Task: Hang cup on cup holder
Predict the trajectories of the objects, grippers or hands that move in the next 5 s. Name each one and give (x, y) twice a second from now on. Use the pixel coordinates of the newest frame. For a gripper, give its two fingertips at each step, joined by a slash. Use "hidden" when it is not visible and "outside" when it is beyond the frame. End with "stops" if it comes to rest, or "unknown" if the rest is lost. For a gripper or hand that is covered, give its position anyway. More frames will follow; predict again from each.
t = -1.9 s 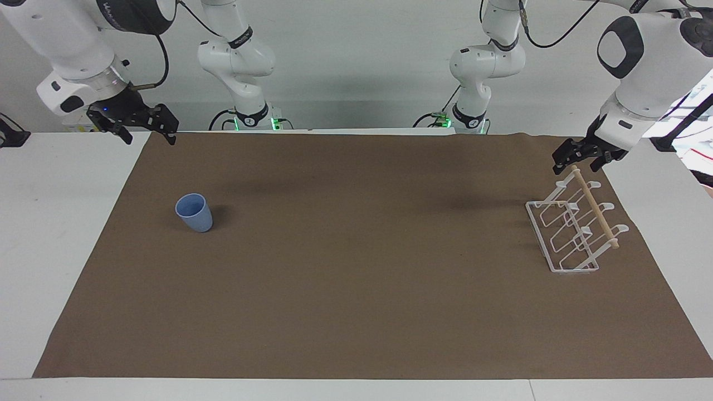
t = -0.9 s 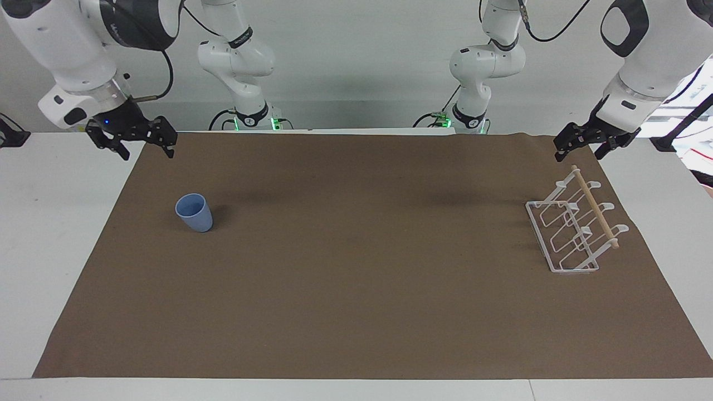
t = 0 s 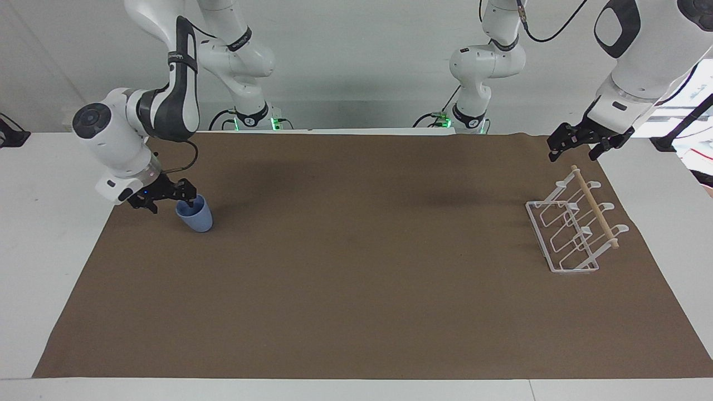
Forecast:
blue cup: (194, 212) (194, 212) (196, 211) (214, 192) (292, 151) (353, 135) (396, 131) (413, 131) (421, 130) stops
robot's left gripper: (554, 157)/(592, 156) (554, 157)/(591, 156) (552, 158)/(589, 157) (545, 157)/(578, 150) (536, 159)/(560, 143) (536, 171)/(547, 147) (518, 178)/(513, 150) (485, 151)/(477, 120) (440, 140)/(433, 108) (425, 141)/(419, 110) (419, 143)/(412, 115)
robot's right gripper: (157, 211)/(191, 205) (170, 215)/(197, 210) (182, 215)/(188, 214) (192, 200)/(193, 200) (291, 153)/(292, 153) (338, 140)/(339, 139) (389, 137)/(390, 136) (408, 134)/(409, 134) stops

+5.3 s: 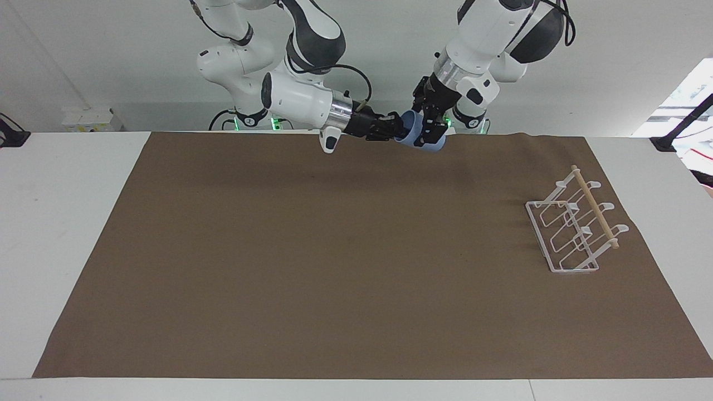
blue cup: (421, 130) (419, 130) (418, 130) (414, 128) (426, 129) (468, 137) (522, 155) (556, 176) (580, 188) (600, 198) (595, 213)
robot's left gripper: (418, 144)/(412, 118) (416, 143)/(413, 119) (415, 142)/(412, 117) (413, 139)/(411, 115) (419, 139)/(417, 115) (463, 148)/(460, 124) (520, 165)/(516, 139) (556, 192)/(552, 163) (580, 205)/(574, 175) (598, 215)/(590, 185) (595, 228)/(587, 200)
robot's right gripper: (410, 137)/(411, 136) (409, 137)/(410, 136) (408, 137)/(411, 135) (398, 139)/(417, 128) (345, 137)/(369, 123) (247, 140)/(279, 135) (174, 139)/(210, 138) (138, 125)/(176, 126) stops

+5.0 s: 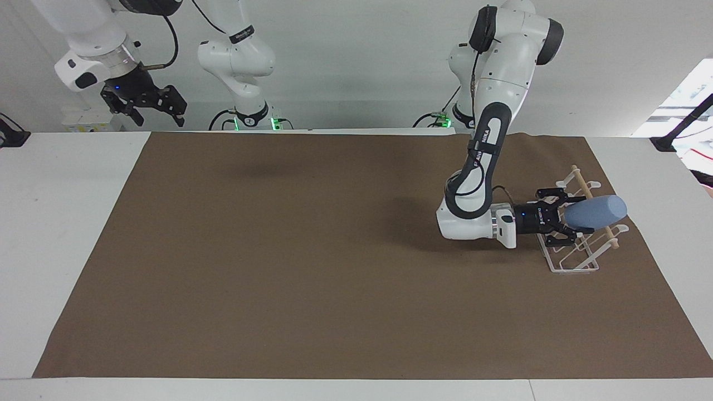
blue cup: (595, 213) (596, 214) (597, 216) (593, 220) (583, 230) (574, 239) stops
robot's left gripper: (595, 228)/(587, 199) (597, 229)/(589, 200) (599, 231)/(590, 203) (593, 236)/(586, 208) (589, 239)/(581, 210) (595, 246)/(585, 214) (574, 235)/(561, 204) (547, 217)/(540, 184) (532, 190)/(539, 157) (539, 178)/(561, 151) (540, 167)/(575, 157)

